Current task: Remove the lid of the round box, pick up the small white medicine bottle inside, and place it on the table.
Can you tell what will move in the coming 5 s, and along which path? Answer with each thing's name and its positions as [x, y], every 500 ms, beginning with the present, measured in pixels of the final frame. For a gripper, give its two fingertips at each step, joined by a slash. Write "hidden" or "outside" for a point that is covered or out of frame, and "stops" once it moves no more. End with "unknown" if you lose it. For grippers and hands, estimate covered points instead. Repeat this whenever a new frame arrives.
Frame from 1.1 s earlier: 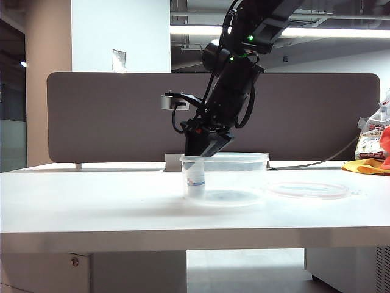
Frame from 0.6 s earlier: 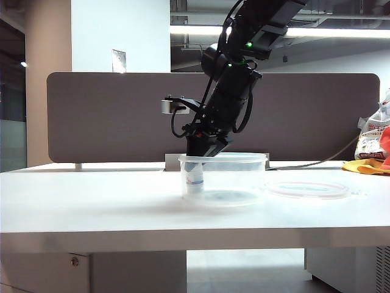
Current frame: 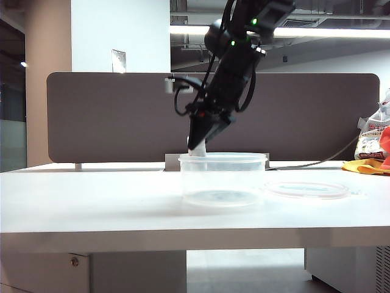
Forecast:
small white medicine bottle: [197, 155] [166, 118] [130, 146] [133, 185] [133, 188] stops
robot's left gripper: outside outside outside outside outside outside outside outside outside [3, 96]/[7, 96] outside
robot's right gripper: [190, 146]/[198, 144] [151, 99]/[162, 102] [126, 156]/[139, 158] [125, 176]/[138, 177] [112, 176]/[145, 180] [134, 36]/[135, 37] [197, 26]/[198, 27] outside outside [364, 131]/[366, 132] [371, 151]/[375, 151]

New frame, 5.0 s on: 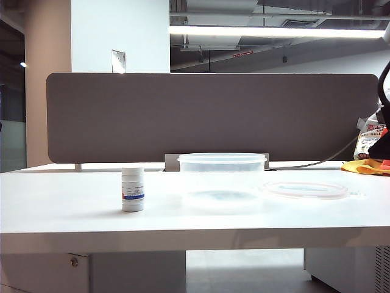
robot's right gripper: [371, 151]/[375, 151] [371, 151]/[375, 151] [370, 151]/[375, 151] [370, 151]/[375, 151] [370, 151]/[375, 152] [370, 152]/[375, 152] outside outside outside outside outside

